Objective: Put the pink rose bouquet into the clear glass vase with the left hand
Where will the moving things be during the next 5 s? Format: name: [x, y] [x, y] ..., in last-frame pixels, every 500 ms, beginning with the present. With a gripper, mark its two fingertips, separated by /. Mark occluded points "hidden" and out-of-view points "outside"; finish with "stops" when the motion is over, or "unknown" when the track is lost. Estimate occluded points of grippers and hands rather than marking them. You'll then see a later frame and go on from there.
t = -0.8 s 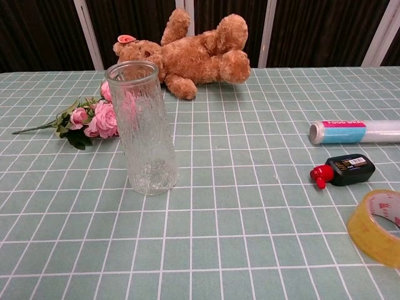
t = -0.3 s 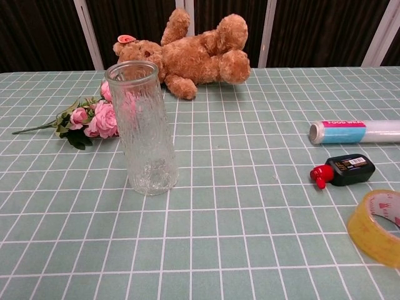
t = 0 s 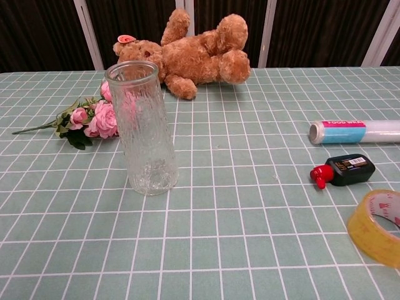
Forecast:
pink rose bouquet: [93, 118] [93, 118] [93, 118] [93, 118] [93, 118] [93, 118] [95, 118] [97, 112] [74, 80] [45, 26] [72, 2]
black two-finger gripper: outside outside outside outside [54, 125]/[63, 75] [78, 143]/[94, 95] [90, 140]/[104, 102] [95, 130]/[105, 100] [75, 99]/[80, 72] outside outside

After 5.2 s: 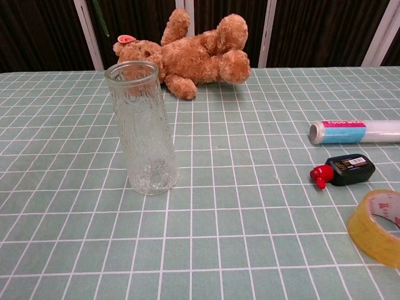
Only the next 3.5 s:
pink rose bouquet: [96, 2] [126, 1] [127, 1] [120, 2] [112, 13] [122, 34] [131, 36] [131, 36]
black two-finger gripper: outside outside outside outside [107, 2]/[103, 0] [130, 25]/[122, 13] [115, 36]/[107, 13] outside

